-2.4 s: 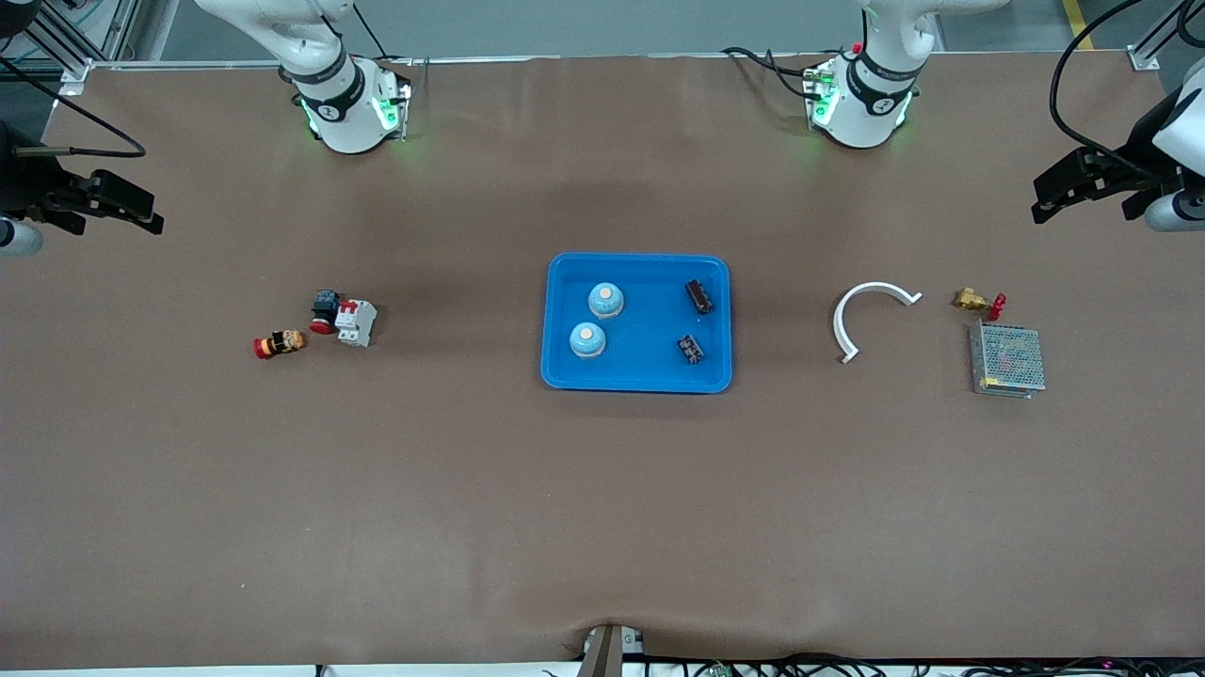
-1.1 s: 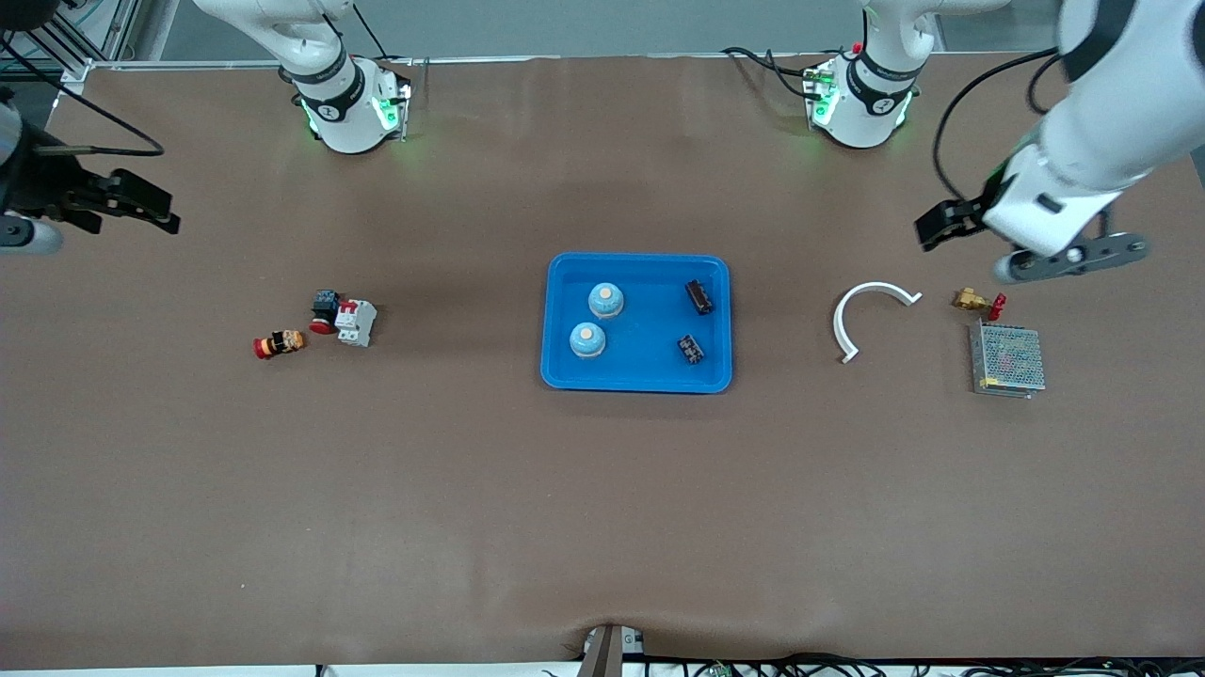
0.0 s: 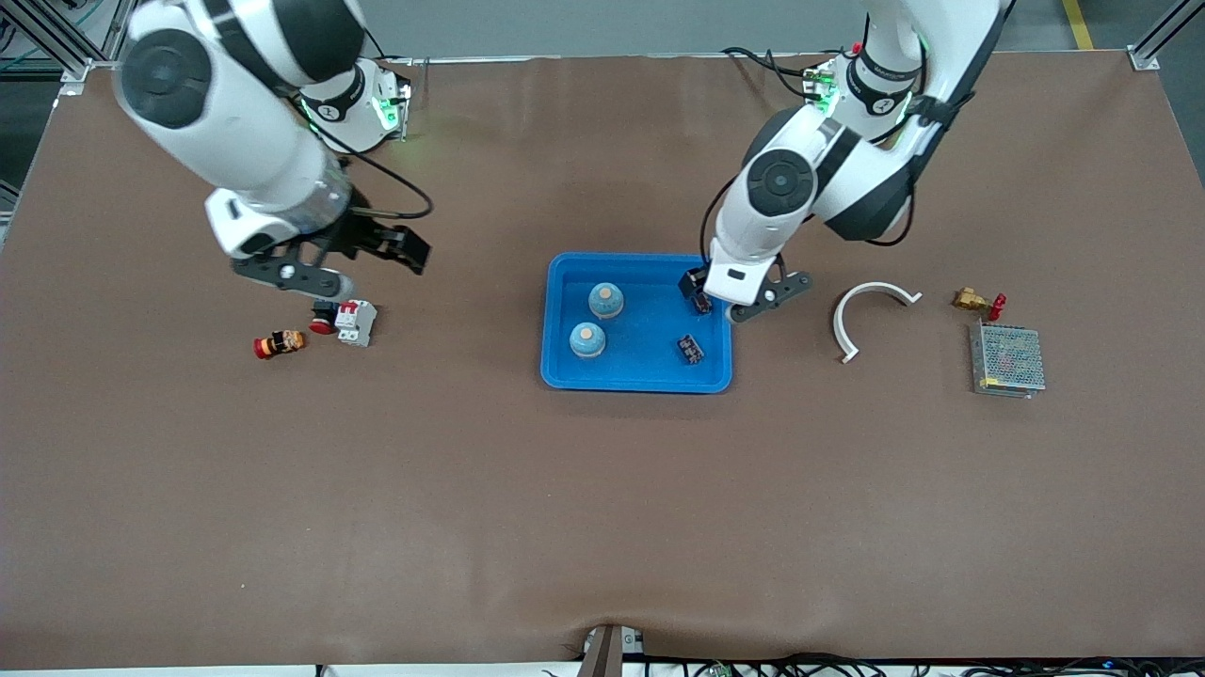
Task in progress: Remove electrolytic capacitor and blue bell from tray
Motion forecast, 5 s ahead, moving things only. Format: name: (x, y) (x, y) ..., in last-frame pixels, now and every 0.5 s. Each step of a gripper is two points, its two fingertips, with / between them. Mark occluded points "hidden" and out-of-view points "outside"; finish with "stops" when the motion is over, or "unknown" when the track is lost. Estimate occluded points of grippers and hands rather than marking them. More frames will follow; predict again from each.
dark brown electrolytic capacitor: (699, 295) hidden hidden hidden hidden hidden hidden hidden hidden hidden (932, 340)
robot's left gripper: (697, 292)/(743, 269) (679, 298)/(717, 277) (682, 305)/(712, 288) (680, 301)/(706, 287) (686, 297)/(701, 289) (690, 304)/(705, 295) (729, 314)/(746, 305) (842, 333)/(862, 325) (925, 343)/(944, 337) stops
robot's right gripper: (356, 253)/(417, 267) (427, 273)/(485, 288) (506, 284)/(560, 299) (551, 293)/(602, 304) (552, 291)/(602, 300) (555, 292)/(604, 300) (566, 287)/(614, 293) (577, 293)/(624, 298) stops

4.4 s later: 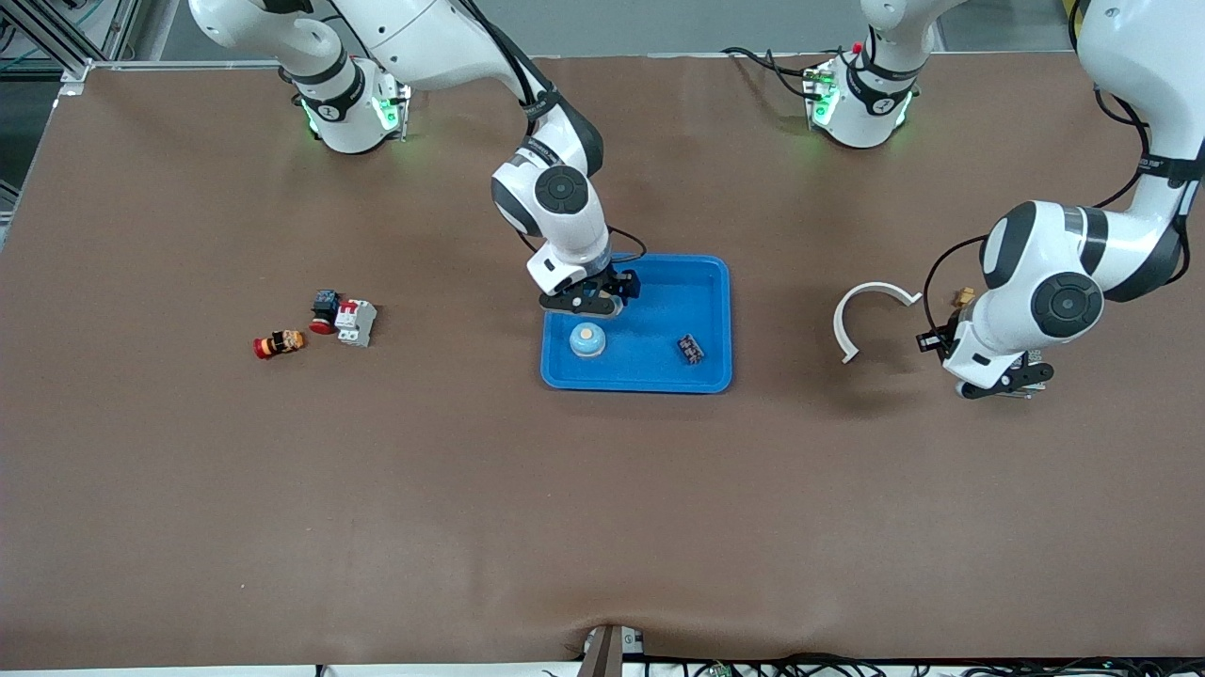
light blue bell: (604, 299) (604, 299) (604, 299) (604, 299) (607, 297) (560, 309) (483, 331) (403, 352) (324, 368) (277, 383) (275, 405)
robot's left gripper: (931, 341)/(949, 336) (923, 338)/(941, 334) (922, 337)/(939, 334) (913, 341)/(956, 332) (905, 356)/(956, 345) (881, 363)/(935, 352) (791, 359)/(842, 341) (716, 356)/(754, 337) (679, 359)/(711, 341) (673, 361)/(702, 343) (678, 358)/(697, 346)
robot's right gripper: (579, 295)/(625, 300) (583, 293)/(628, 296) (585, 296)/(628, 299) (592, 298)/(622, 301) (593, 297)/(624, 300) (580, 280)/(613, 284) (501, 307)/(537, 308) (374, 353)/(412, 346) (302, 370)/(339, 357) (247, 388)/(281, 370) (255, 414)/(286, 395)

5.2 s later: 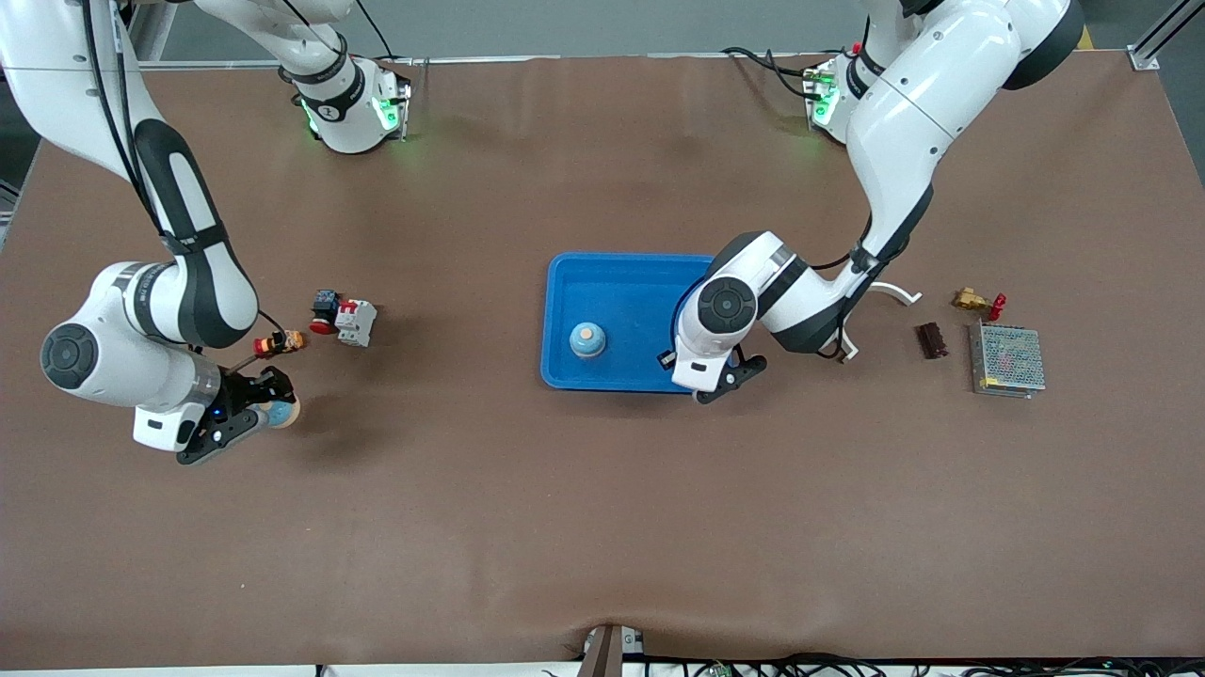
robot's left gripper: (679, 357)/(695, 347) (679, 359)/(694, 350) (702, 363)/(718, 353) (802, 373)/(821, 364) (892, 376)/(911, 369) (905, 372)/(923, 367) (884, 362)/(901, 357) (879, 362)/(900, 356) (878, 377)/(926, 363) (905, 387)/(957, 371) (926, 387)/(983, 369)
robot's right gripper: (260, 417)/(290, 399) (271, 422)/(301, 404) (279, 425)/(308, 408) (262, 433)/(304, 409) (237, 430)/(283, 406) (255, 413)/(309, 398) (321, 394)/(378, 392) (419, 366)/(476, 372) (498, 342)/(555, 350) (532, 349)/(585, 357) (550, 348)/(601, 354)

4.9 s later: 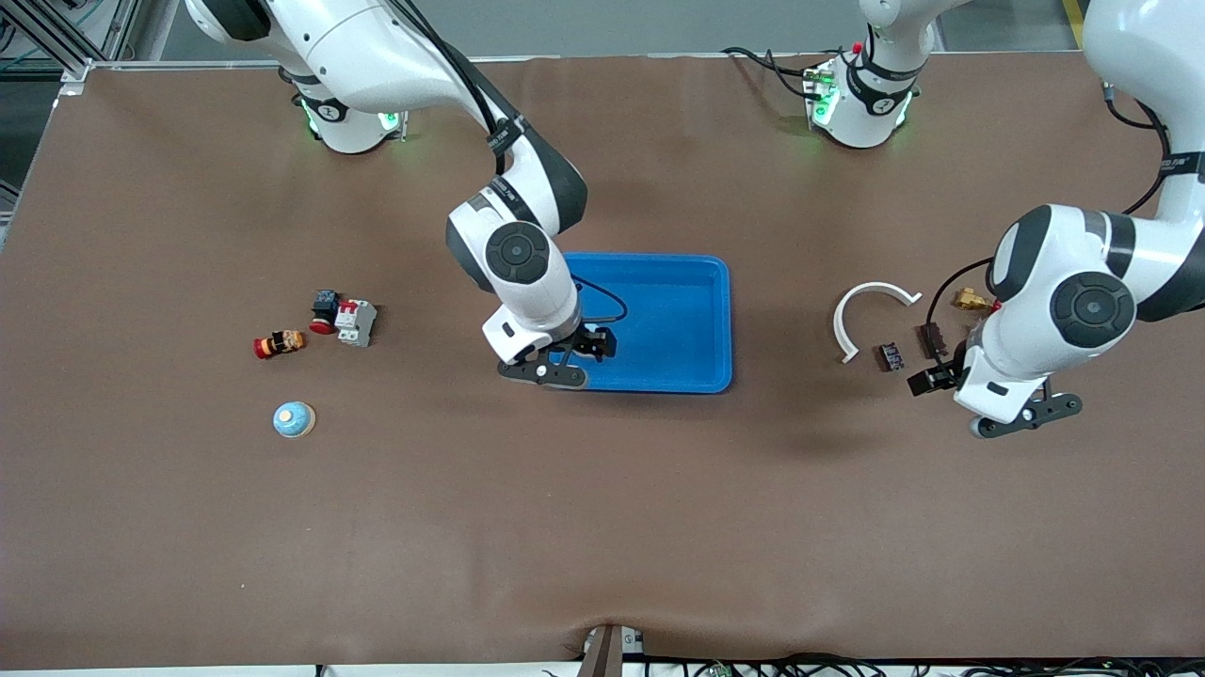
light blue bell: (587, 338) (587, 338) (587, 338) hidden hidden hidden hidden hidden hidden (392, 401) (370, 416)
robot's left gripper: (923, 388)/(979, 370) (966, 378)/(1030, 357) (1001, 336)/(1073, 316) (1004, 291)/(1079, 272) (1017, 257)/(1097, 243) (1016, 241)/(1095, 227) (1019, 236)/(1100, 226) (1007, 236)/(1089, 232) (998, 242)/(1078, 239) (1004, 241)/(1086, 238) (1008, 221)/(1092, 219)
robot's right gripper: (548, 349)/(599, 355) (559, 339)/(609, 343) (566, 336)/(614, 339) (558, 343)/(606, 347) (560, 343)/(607, 346) (563, 344)/(607, 346) (570, 346)/(602, 348) (570, 345)/(602, 347) (503, 358)/(540, 357) (393, 404)/(430, 396) (305, 443)/(340, 429)

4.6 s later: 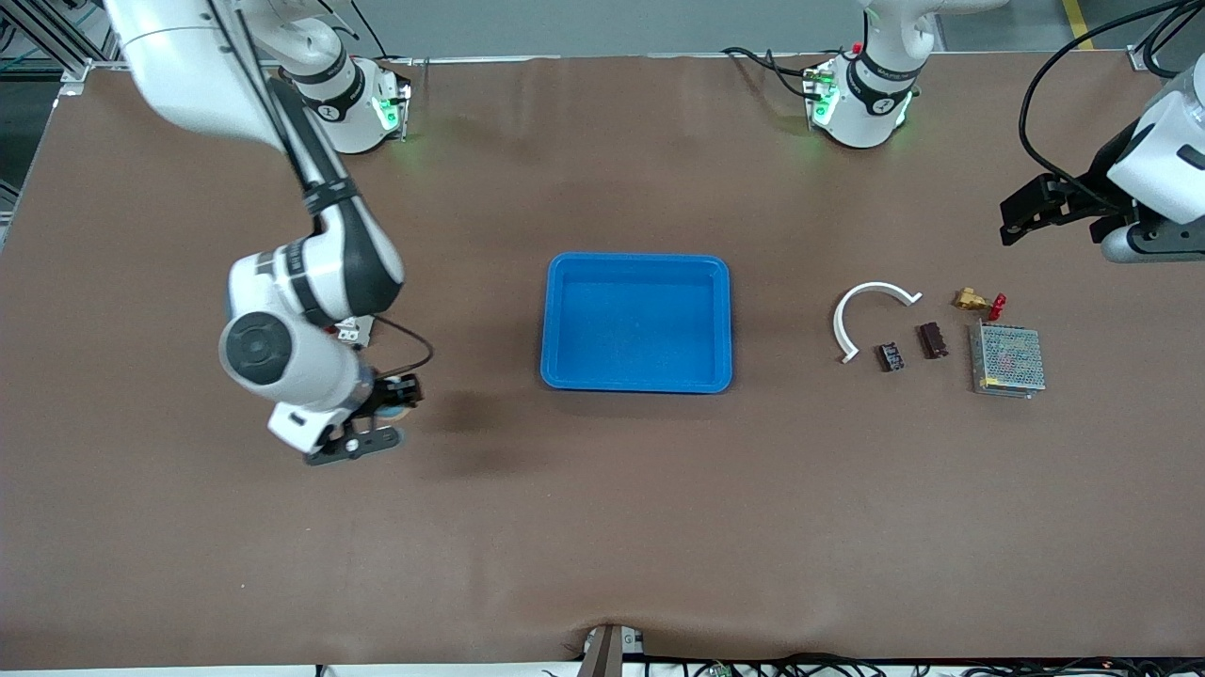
light blue bell: (392, 401) (365, 420) (338, 439) stops
robot's right gripper: (371, 412)/(408, 403) (304, 448)/(338, 434) (316, 455)/(348, 441) (323, 457)/(355, 442) (322, 458)/(354, 443) (311, 461)/(358, 440) (306, 460)/(354, 439) (252, 400)/(309, 382) (179, 317)/(246, 305) (84, 251)/(157, 245) (65, 214)/(138, 210)

